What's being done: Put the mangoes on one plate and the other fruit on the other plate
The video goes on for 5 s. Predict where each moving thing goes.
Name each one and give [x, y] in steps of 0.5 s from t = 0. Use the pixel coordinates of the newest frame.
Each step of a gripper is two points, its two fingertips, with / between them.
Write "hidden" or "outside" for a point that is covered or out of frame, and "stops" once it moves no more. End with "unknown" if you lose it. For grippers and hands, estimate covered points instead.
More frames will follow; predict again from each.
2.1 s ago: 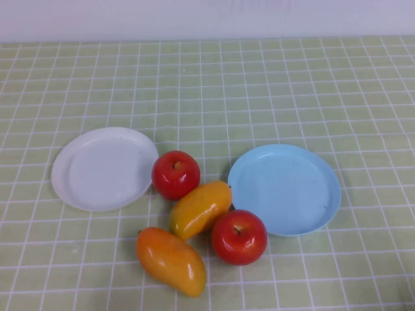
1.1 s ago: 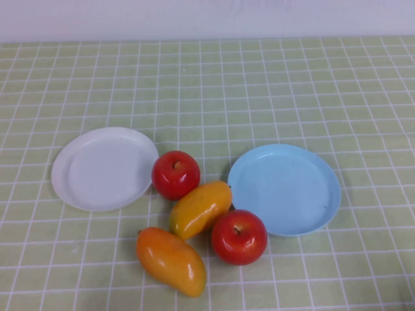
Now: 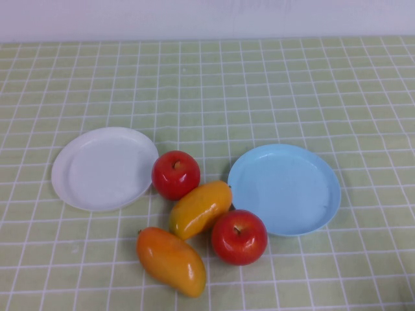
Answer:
red apple: [239, 237] [239, 237] [239, 237] [239, 237] [239, 237] [239, 237] [239, 237] [240, 237] [242, 238] [238, 225] [198, 166]
robot's left gripper: outside outside [24, 221]/[24, 221] [157, 199]/[157, 199] [230, 196]/[231, 198] [224, 195]/[251, 236] [235, 200]/[245, 246] [242, 212]/[245, 258] [246, 213]/[250, 258] [244, 217]/[249, 256] [195, 130]/[212, 169]

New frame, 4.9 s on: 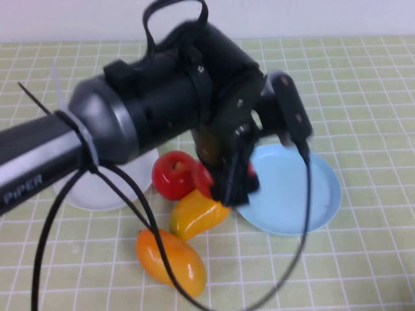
red apple: [224, 174] [96, 135] [88, 157] [90, 166] stops
robot's left gripper: [221, 148]/[233, 189] [81, 117]/[115, 137] [68, 147]/[101, 156] [61, 135]/[102, 144] [173, 141]/[186, 177] [160, 137]/[161, 177] [171, 143]/[169, 182] [179, 148]/[176, 186] [181, 150]/[178, 187] [181, 155]/[180, 182] [181, 155]/[180, 182]

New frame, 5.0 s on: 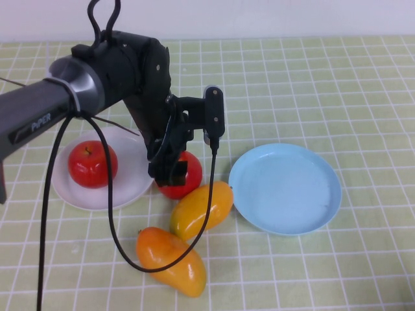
red apple: [178, 174] [177, 176] [178, 175] [178, 175] [179, 174] [180, 171] [170, 156] [159, 142] [138, 143] [131, 150] [136, 150]
robot's left gripper: [181, 155]/[180, 182] [173, 138]/[172, 153] [180, 128]/[182, 169] [177, 143]/[174, 182] [179, 150]/[176, 189] [182, 149]/[179, 188] [182, 151]/[180, 185] [164, 122]/[175, 155] [120, 123]/[149, 143] [111, 131]/[144, 153] [103, 104]/[123, 115]

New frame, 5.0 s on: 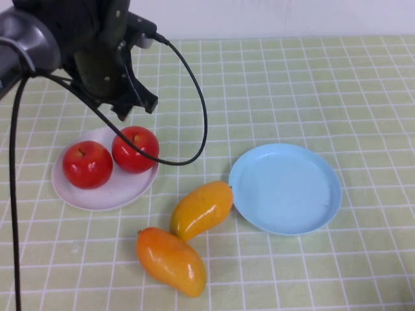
robot's left gripper: [103, 104]/[123, 115] [107, 83]/[107, 83] [59, 171]/[59, 171] [56, 175]/[56, 175] outside outside outside stops

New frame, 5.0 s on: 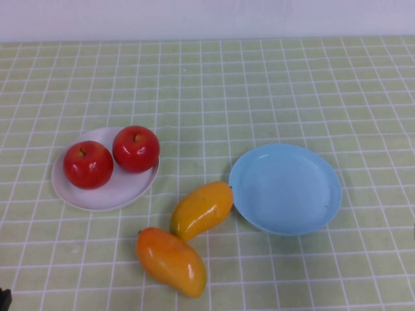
orange mango: [171, 261] [171, 261] [171, 261] [171, 261] [182, 246] [242, 172] [269, 162] [273, 172] [268, 168] [267, 185] [273, 185]
robot's right gripper: outside [288, 246]/[290, 245] [158, 269]/[192, 237] [156, 285]/[184, 247] [158, 281]/[180, 250] [210, 160]/[243, 141] [255, 178]/[288, 171] [255, 188]/[287, 177] [253, 188]/[292, 174] [251, 189]/[275, 156] [207, 228]/[191, 183]

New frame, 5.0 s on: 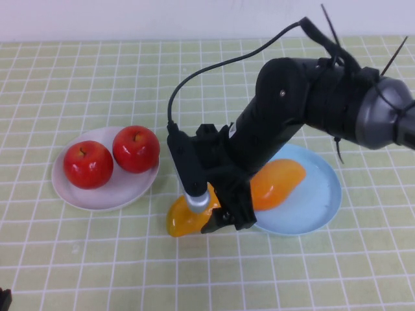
yellow mango: [200, 209] [201, 197] [202, 185] [203, 174] [267, 173] [331, 173] [318, 184] stops
robot's right gripper: [207, 228]/[191, 183] [208, 226]/[192, 186] [201, 225]/[193, 192] [192, 190]/[210, 162] [281, 145]/[318, 140] [311, 171]/[348, 171] [301, 175]/[344, 177] [352, 173]/[358, 173] outside outside outside

